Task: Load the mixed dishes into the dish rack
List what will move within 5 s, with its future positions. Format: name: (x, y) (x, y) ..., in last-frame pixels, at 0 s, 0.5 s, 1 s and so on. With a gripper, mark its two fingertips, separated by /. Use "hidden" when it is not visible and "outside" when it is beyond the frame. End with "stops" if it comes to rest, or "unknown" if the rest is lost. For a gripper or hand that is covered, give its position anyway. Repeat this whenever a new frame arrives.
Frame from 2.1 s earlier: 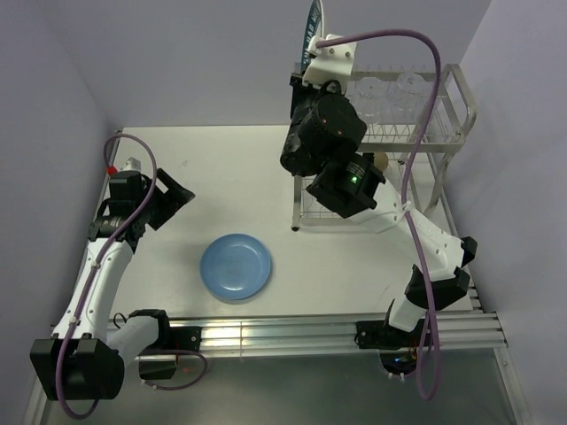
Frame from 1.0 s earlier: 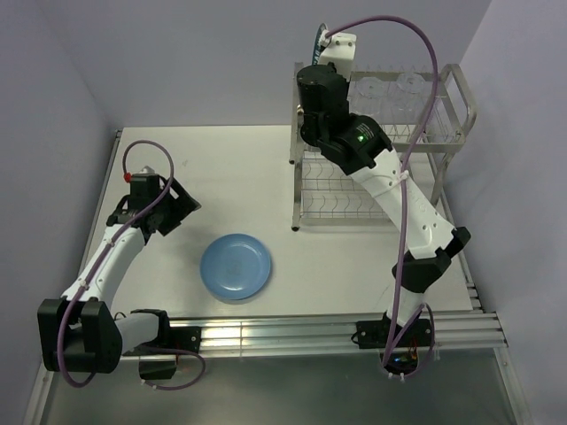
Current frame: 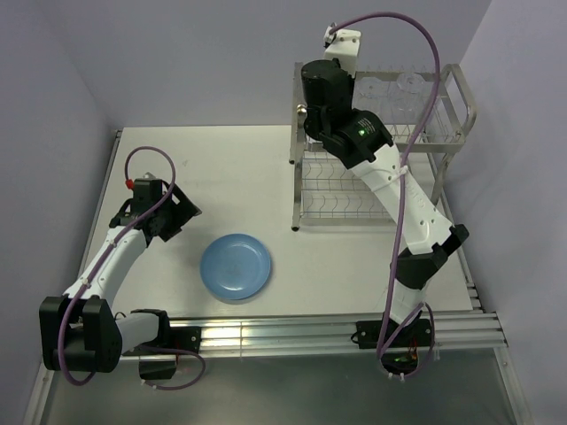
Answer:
white plate with green lettered rim: (326, 73) (320, 82) (321, 87) (325, 88) stops
blue plate: (236, 267) (236, 267) (236, 267) (236, 267) (236, 267) (233, 246) (230, 213) (226, 180) (233, 170) (240, 165) (297, 134)
robot's left gripper: (179, 229)/(199, 211) (180, 230)/(199, 212) (183, 234)/(202, 217) (187, 237)/(207, 220) (192, 258)/(212, 241) (201, 255)/(214, 244) (212, 255)/(212, 255) (190, 195)/(190, 194) (195, 181)/(195, 181) (200, 175)/(200, 175) (187, 175)/(206, 166)
robot's right gripper: (339, 86)/(343, 86) (331, 93)/(335, 94) (328, 97)/(334, 97) (317, 95)/(347, 98) (317, 86)/(357, 91) (379, 96)/(422, 109) (379, 124)/(421, 133) (321, 150)/(356, 146) (281, 172)/(308, 161) (252, 180)/(263, 175) (286, 158)/(291, 156)

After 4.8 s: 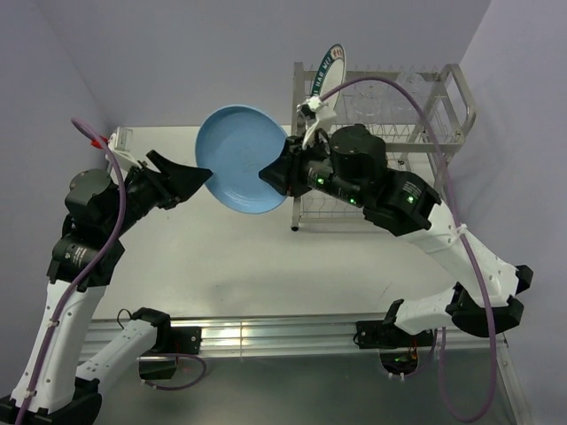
blue plate: (244, 159) (379, 95) (455, 47) (455, 64) (466, 70) (454, 76) (447, 79) (442, 83) (438, 87) (443, 89) (446, 90)
robot's left gripper: (195, 177)/(209, 170) (178, 180)/(199, 167) (196, 195)/(216, 182) (204, 200)/(223, 188) (215, 203)/(233, 192) (220, 206)/(238, 196) (221, 207)/(239, 197) (222, 207)/(240, 198) (222, 209)/(240, 199) (221, 211)/(240, 202) (221, 213)/(239, 204)
robot's right gripper: (262, 171)/(267, 169) (383, 108)/(390, 108) (457, 65)/(466, 68) (462, 87)/(471, 89) (478, 89)/(487, 90) (460, 92)/(468, 93) (461, 90)/(469, 90) (455, 94)/(463, 94) (449, 101)/(457, 102) (442, 107)/(464, 108) (445, 105)/(479, 109)

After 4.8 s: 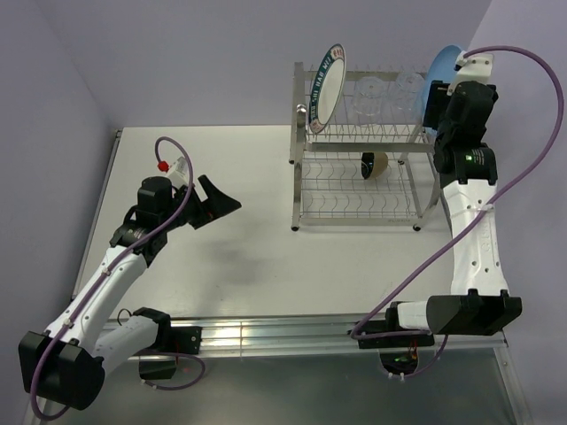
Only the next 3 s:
robot's left gripper: (221, 213)/(239, 204) (224, 216)/(243, 207) (231, 221)/(250, 212) (235, 236)/(251, 226) (242, 254)/(251, 246) (245, 249)/(245, 249) (237, 247)/(231, 258)
robot's right gripper: (440, 107)/(471, 110) (445, 109)/(485, 119) (374, 181)/(401, 188) (363, 212)/(383, 223) (362, 224)/(377, 233) (350, 229)/(360, 233) (347, 231)/(355, 234)

